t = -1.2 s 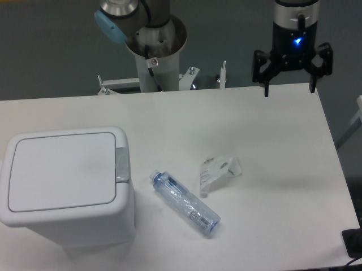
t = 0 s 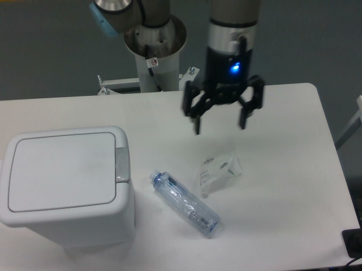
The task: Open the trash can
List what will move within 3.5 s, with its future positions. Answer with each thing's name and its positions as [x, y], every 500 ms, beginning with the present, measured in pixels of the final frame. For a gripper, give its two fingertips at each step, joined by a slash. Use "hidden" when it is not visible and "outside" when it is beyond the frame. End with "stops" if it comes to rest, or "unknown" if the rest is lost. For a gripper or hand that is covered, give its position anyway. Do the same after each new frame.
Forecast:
white trash can lid: [63, 171] [63, 171] [63, 171] [63, 171] [63, 171] [63, 171] [33, 165] [10, 161]
gripper: [243, 125]/[201, 130] [184, 150]/[144, 152] [173, 159]/[132, 159] [168, 162]/[127, 162] [166, 164]/[125, 164] [165, 165]/[125, 165] [165, 165]/[125, 165] [229, 145]/[187, 150]

